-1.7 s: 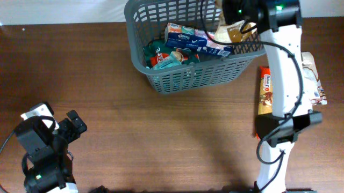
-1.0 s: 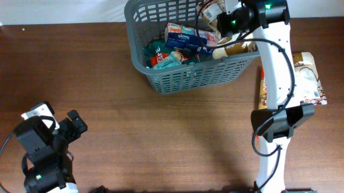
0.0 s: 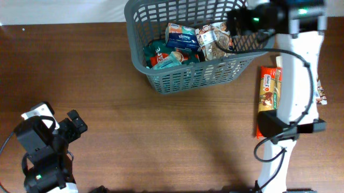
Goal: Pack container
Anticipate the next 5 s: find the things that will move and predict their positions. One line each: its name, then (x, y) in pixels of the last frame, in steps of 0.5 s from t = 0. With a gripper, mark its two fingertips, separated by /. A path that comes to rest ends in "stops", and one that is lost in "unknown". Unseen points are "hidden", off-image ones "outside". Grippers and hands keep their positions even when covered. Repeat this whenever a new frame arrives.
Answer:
cream and brown Pantree pouch: (303, 79) (303, 79) (303, 79) (303, 79) (303, 79) (303, 79) (301, 79) (297, 76) (299, 78) (313, 85) (317, 84)
robot's right gripper: (232, 26)/(262, 18) (291, 27)/(324, 28) (302, 57)/(330, 60) (297, 70)/(323, 70) (314, 81)/(340, 86) (294, 84)/(316, 86) (288, 86)/(309, 87) (285, 83)/(304, 84) (285, 83)/(306, 87) (300, 90)/(322, 97) (311, 93)/(311, 93)

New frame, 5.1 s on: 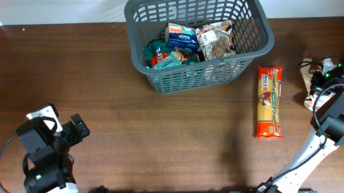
cream and brown Pantree pouch: (318, 84) (318, 81) (306, 63) (285, 44) hidden hidden (213, 33) (199, 47) (197, 48) stops
robot's right gripper: (311, 93)/(311, 93) (310, 88)/(310, 88) (337, 52)/(337, 52) (279, 49)/(279, 49) (263, 17)/(263, 17) outside (217, 33)/(217, 33) (206, 38)/(231, 29) (318, 21)/outside outside (296, 118)/(319, 136)

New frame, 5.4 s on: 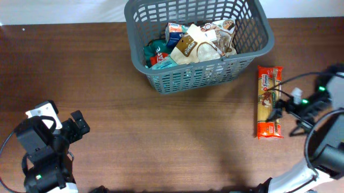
orange spaghetti packet: (269, 102) (269, 102) (269, 102) (269, 102) (269, 102) (271, 103) (282, 95) (298, 83) (314, 70) (308, 59) (297, 47)
robot's left gripper: (52, 127)/(80, 113) (51, 126)/(80, 113) (53, 127)/(81, 113) (53, 126)/(80, 112) (53, 125)/(81, 112) (54, 125)/(82, 112) (54, 124)/(82, 112) (54, 124)/(82, 111) (55, 124)/(82, 111) (55, 123)/(83, 111) (59, 122)/(86, 110)
robot's right gripper: (265, 122)/(287, 134) (249, 112)/(274, 112) (257, 100)/(282, 100) (252, 102)/(276, 103) (250, 108)/(273, 109) (257, 115)/(281, 118) (271, 116)/(272, 116) (279, 104)/(281, 104) (306, 93)/(309, 93) (309, 101)/(312, 101) (293, 85)/(295, 84)

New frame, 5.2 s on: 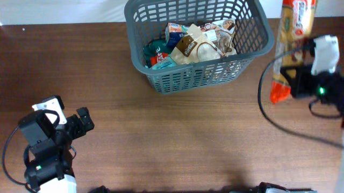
orange spaghetti packet: (292, 43) hidden hidden hidden (227, 0) (228, 8) (209, 25) (197, 41) (200, 53) (202, 63) (202, 64)
robot's right gripper: (285, 67)/(287, 67) outside outside outside outside (209, 12)/(210, 14) (189, 30)/(190, 32) (180, 46)/(180, 48) (184, 49)/(184, 52) (184, 23)/(191, 53) outside

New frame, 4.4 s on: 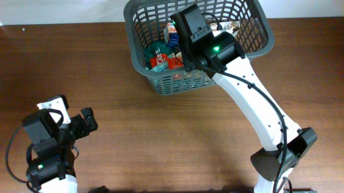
robot's left gripper: (64, 121)/(91, 110) (63, 120)/(91, 110) (63, 120)/(90, 109) (61, 119)/(90, 109) (69, 113)/(99, 107) (69, 113)/(101, 109) (59, 112)/(94, 107) (44, 115)/(85, 110) (23, 127)/(69, 116) (25, 120)/(71, 112) (64, 110)/(106, 118)
robot's right gripper: (184, 25)/(191, 56) outside/(202, 3) outside (277, 22)/(330, 4) (315, 89)/outside (327, 133)/outside (324, 181)/outside outside outside stops

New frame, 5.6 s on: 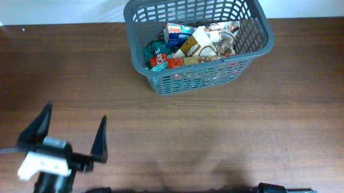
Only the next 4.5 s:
robot's left gripper: (54, 105)/(103, 117) (50, 191)/outside (46, 164)/(105, 171) (76, 112)/(115, 121) (74, 111)/(110, 114) (85, 117)/(115, 117) (88, 119)/(117, 119) stops
robot's right gripper: outside outside outside outside outside outside outside outside (336, 191)/outside (320, 124)/outside

